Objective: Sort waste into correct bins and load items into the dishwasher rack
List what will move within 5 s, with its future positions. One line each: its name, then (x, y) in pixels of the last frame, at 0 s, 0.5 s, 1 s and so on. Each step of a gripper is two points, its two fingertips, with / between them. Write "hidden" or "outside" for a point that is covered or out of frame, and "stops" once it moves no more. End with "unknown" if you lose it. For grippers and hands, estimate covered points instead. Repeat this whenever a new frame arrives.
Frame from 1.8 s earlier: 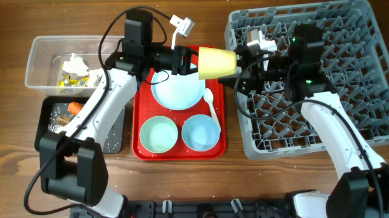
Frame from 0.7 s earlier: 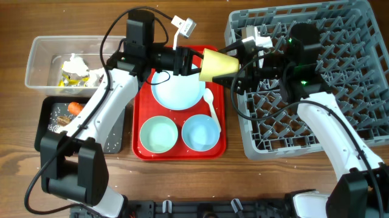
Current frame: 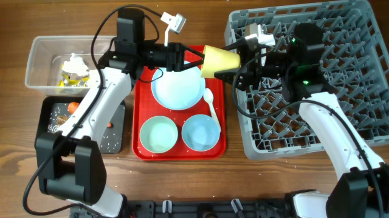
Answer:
yellow cup: (220, 62) (246, 48) (288, 24) (303, 20) (289, 38) (282, 45) (277, 51) (272, 56) (271, 54) (270, 52) (270, 50)
robot's left gripper: (206, 58)/(207, 59) (202, 56)/(203, 56) (202, 55)/(203, 55) (192, 58)/(193, 57) (185, 63)/(186, 62) (183, 67)/(184, 67) (181, 69)/(184, 68) (179, 69)/(185, 67) (180, 72)/(183, 71) stops
robot's right gripper: (216, 73)/(217, 54) (243, 59)/(245, 44) (286, 24)/(294, 25) (309, 23)/(329, 28) (280, 39)/(299, 41) (271, 46)/(290, 47) (262, 55)/(282, 55) (262, 44)/(290, 43) (276, 59)/(276, 59) (273, 50)/(276, 50) (253, 40)/(272, 39)

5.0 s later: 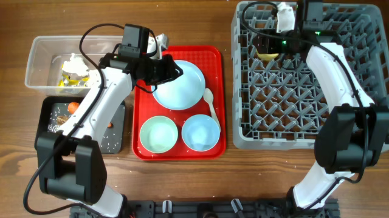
green bowl: (159, 134) (159, 134) (159, 134) (159, 134) (158, 134) (156, 133) (161, 119) (171, 102) (177, 100) stops
robot's left gripper: (179, 73)/(182, 72) (179, 75)/(181, 74) (176, 83)/(178, 83) (168, 93)/(168, 92) (140, 112)/(151, 110) (135, 138)/(143, 136) (145, 127)/(145, 127) (158, 106)/(158, 106) (160, 106)/(160, 106) (160, 106)/(160, 106) (162, 108)/(162, 108)
robot's right gripper: (254, 41)/(272, 40) (254, 57)/(274, 57) (234, 98)/(247, 96) (217, 106)/(229, 102) (213, 103)/(229, 97) (213, 103)/(229, 97) (211, 99)/(227, 93) (201, 95)/(216, 89) (195, 95)/(210, 89) (196, 104)/(210, 97) (190, 97)/(204, 89)

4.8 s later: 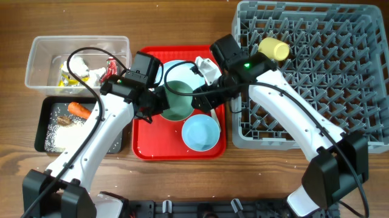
green bowl: (177, 101) (183, 100) (186, 99) (186, 99) (186, 99) (187, 89) (256, 34) (315, 8) (337, 20) (341, 25) (331, 36)
robot's left gripper: (159, 107)/(159, 107) (167, 106)/(167, 106) (169, 106)/(169, 106) (170, 105)/(170, 105) (170, 105)/(170, 105) (167, 107)/(177, 103) (138, 86)/(165, 75) stops
robot's right gripper: (193, 105)/(207, 97) (191, 93)/(203, 88) (187, 94)/(206, 85) (198, 92)/(215, 86) (198, 92)/(206, 89) (199, 87)/(199, 87) (279, 20)/(279, 20) outside (368, 19)/(368, 19) (350, 25)/(351, 25) (333, 32)/(348, 24)

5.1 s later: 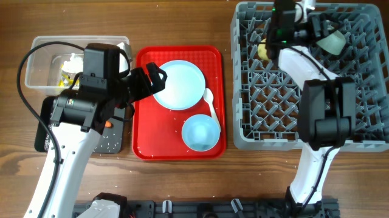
blue bowl: (201, 133) (201, 133) (201, 133) (201, 133) (201, 133) (201, 133) (201, 133) (201, 133) (199, 130) (201, 116) (200, 108)
robot's left gripper: (137, 87)/(164, 75) (137, 87)/(164, 75) (136, 86)/(164, 74) (136, 86)/(164, 74) (136, 94)/(164, 81) (160, 114)/(177, 109) (182, 119)/(189, 118) (171, 130)/(186, 126) (183, 136)/(183, 136) (186, 122)/(186, 122) (186, 112)/(186, 112)
robot's right gripper: (326, 31)/(341, 23) (332, 5)/outside (331, 24)/(367, 25) (239, 80)/(260, 79) (239, 86)/(261, 84) (238, 84)/(261, 82) (238, 84)/(262, 83) (238, 84)/(262, 83) (238, 84)/(262, 83) (230, 90)/(251, 88) (205, 109)/(224, 102)

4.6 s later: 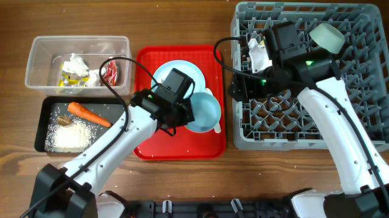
yellow cup: (273, 50) (273, 50) (273, 50) (273, 50) (273, 50) (273, 50) (273, 50) (272, 49) (269, 47) (266, 44) (267, 43)
blue bowl: (201, 112) (200, 107) (201, 112) (203, 110) (216, 97) hidden (358, 67) (334, 71) (326, 71) hidden (306, 78)
grey dishwasher rack: (311, 76) (311, 76) (311, 76) (311, 76) (311, 76) (311, 76) (311, 76) (311, 74) (308, 71) (304, 71) (304, 71)
robot's left gripper: (184, 117)/(184, 117) (186, 112)/(186, 112) (185, 117)/(185, 117) (187, 117)/(187, 117) (153, 96)/(181, 89) (142, 96)/(172, 86) stops
robot's right gripper: (229, 92)/(250, 89) (204, 110)/(222, 103) (211, 102)/(223, 98) (217, 103)/(218, 103) (261, 83)/(261, 83) outside (368, 70)/(369, 70) (342, 72)/(342, 72) (314, 88)/(320, 87) (276, 81)/(305, 81) (320, 65)/(321, 65)

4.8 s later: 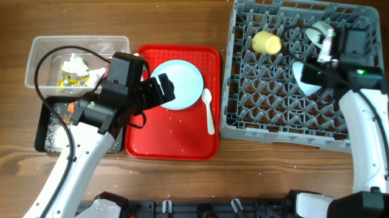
robot's left gripper: (142, 96)/(171, 86) (142, 96)/(171, 86) (142, 96)/(171, 86) (142, 96)/(171, 86) (142, 96)/(171, 86) (142, 96)/(171, 86) (142, 96)/(171, 86) (142, 96)/(171, 86) (142, 97)/(172, 87) (79, 118)/(104, 95) (77, 119)/(102, 95)
robot's right gripper: (311, 70)/(314, 70) (297, 73)/(297, 73) (296, 68)/(296, 68) (226, 85)/(237, 86) (226, 96)/(230, 96) (229, 99)/(233, 100) (229, 95)/(241, 95) (209, 80)/(221, 79) (203, 89)/(216, 87) (197, 100)/(208, 97) (202, 113)/(210, 110)

